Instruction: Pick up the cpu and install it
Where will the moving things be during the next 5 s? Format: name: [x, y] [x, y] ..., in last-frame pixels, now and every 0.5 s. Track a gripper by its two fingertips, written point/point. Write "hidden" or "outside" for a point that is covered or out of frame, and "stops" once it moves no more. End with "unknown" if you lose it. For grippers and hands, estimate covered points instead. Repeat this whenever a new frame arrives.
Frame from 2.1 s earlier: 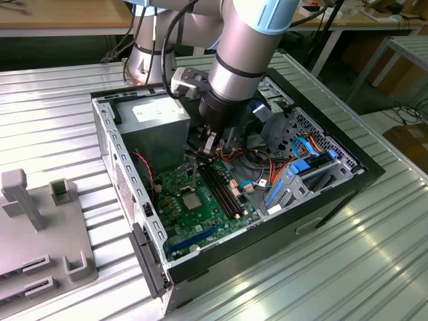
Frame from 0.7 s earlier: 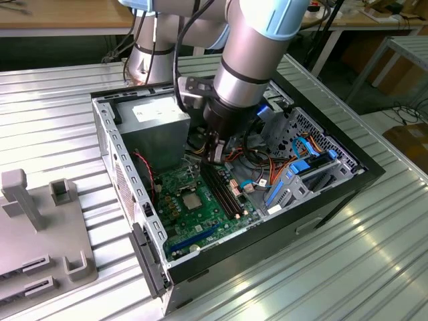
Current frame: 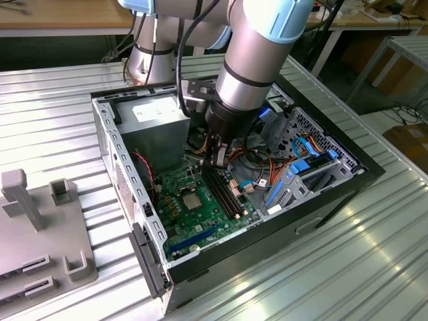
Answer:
metal CPU socket load plate: [189, 184] [191, 195] [192, 201] stops

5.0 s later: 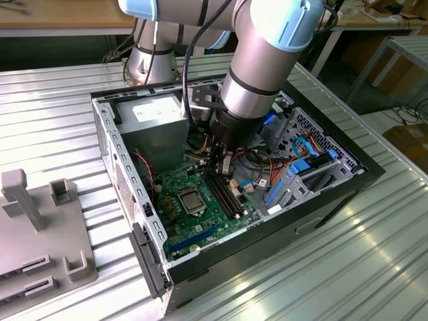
gripper: [210, 177]/[210, 177] [212, 176]/[212, 176] [210, 173]/[210, 173] [208, 170]/[208, 170] [207, 167]/[207, 168] [207, 168]/[207, 168] [211, 167]/[211, 167] [214, 164]/[214, 165] [212, 164]/[212, 164] [208, 166]/[208, 166] [206, 167]/[206, 168]

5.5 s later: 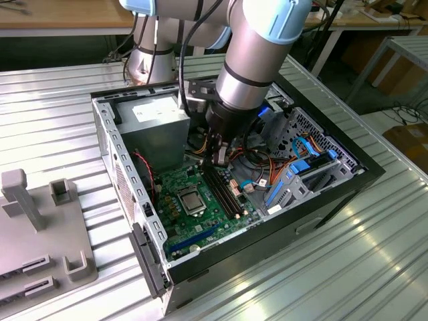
thin metal socket lever: [201, 175] [201, 175] [201, 176] [201, 177] [201, 177] [202, 178] [203, 179] [203, 180] [203, 181] [204, 183] [204, 185]
gripper: [207, 169]/[207, 169] [208, 170]/[208, 170] [208, 171]/[208, 171] [208, 171]/[208, 172] [207, 172]/[207, 172] [208, 174]/[208, 174] [209, 176]/[209, 176] [209, 177]/[209, 177] [209, 178]/[209, 179] [210, 181]/[211, 182] [211, 186]/[212, 186]

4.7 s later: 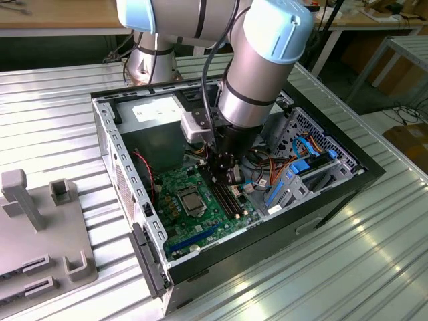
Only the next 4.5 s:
thin metal socket lever: [204, 184] [204, 186] [204, 187] [204, 189] [204, 190] [204, 191] stops
gripper: [211, 183]/[211, 183] [211, 187]/[211, 187] [211, 189]/[211, 189] [211, 190]/[211, 190] [212, 193]/[212, 193] [212, 196]/[212, 196] [212, 198]/[212, 198] stops

